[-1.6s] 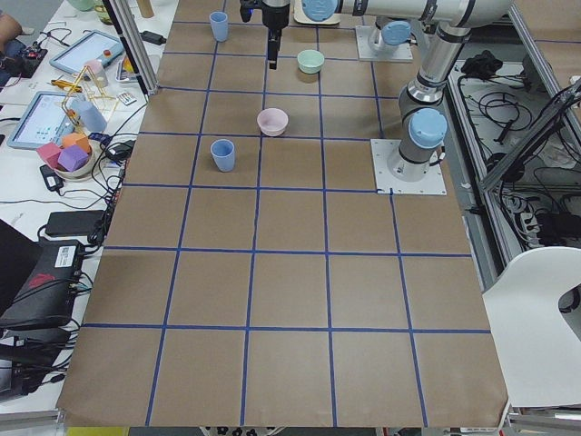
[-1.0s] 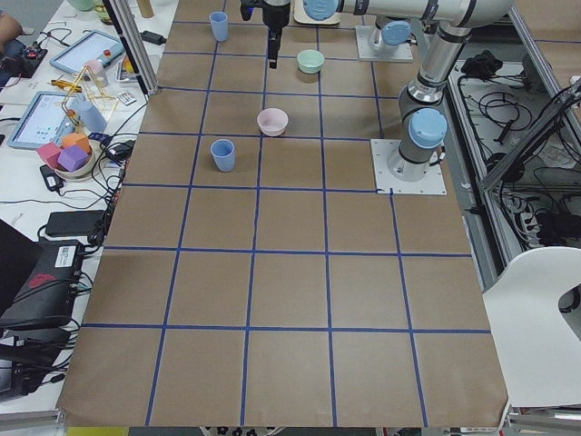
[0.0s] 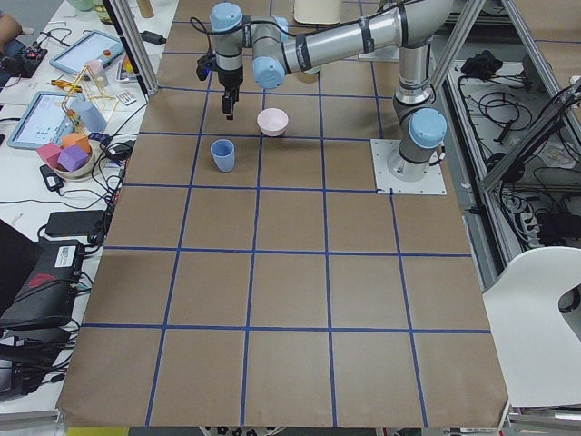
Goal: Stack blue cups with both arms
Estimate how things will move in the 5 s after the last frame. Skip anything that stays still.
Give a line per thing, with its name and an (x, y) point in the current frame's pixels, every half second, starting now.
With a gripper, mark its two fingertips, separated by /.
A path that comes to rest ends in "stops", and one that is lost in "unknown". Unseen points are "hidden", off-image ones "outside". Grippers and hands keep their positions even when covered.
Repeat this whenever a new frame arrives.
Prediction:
blue cup: (223, 155) (225, 154) (227, 153) (231, 145) (243, 120) (255, 95) (263, 77) stops
robot's left gripper: (231, 121)/(236, 103) (228, 146)/(233, 130) (231, 149)/(233, 140) (230, 135)/(230, 134) (236, 98)/(237, 98) (253, 72)/(253, 71) (267, 67)/(267, 66) (264, 72)/(265, 65) (252, 60)/(255, 43) (261, 54)/(262, 36) (274, 67)/(276, 49)
robot's right gripper: outside outside outside outside outside (217, 11)/(219, 1) (221, 19)/(222, 10) (221, 22)/(223, 15) (221, 21)/(221, 19) (220, 14)/(220, 14) (224, 11)/(224, 10)

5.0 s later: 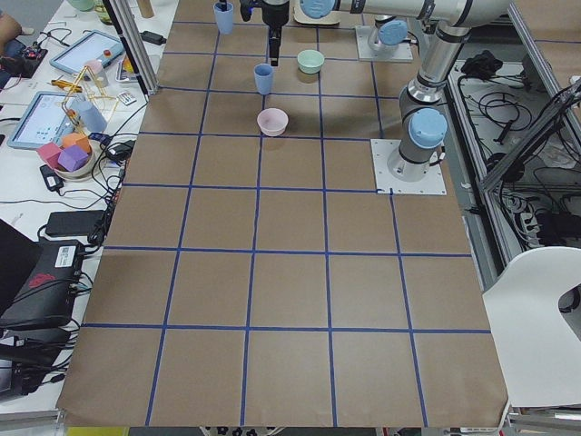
blue cup: (223, 18) (241, 31) (256, 42) (257, 48) (259, 53) (260, 58) (260, 61) (261, 64) (262, 66) stops
robot's right gripper: (225, 11)/(225, 11) (243, 17)/(243, 17) (259, 36)/(259, 36) (261, 46)/(261, 45) (261, 49)/(262, 48) (262, 50)/(262, 50) (262, 54)/(262, 53) (263, 58)/(264, 55) (254, 42)/(255, 32) outside outside

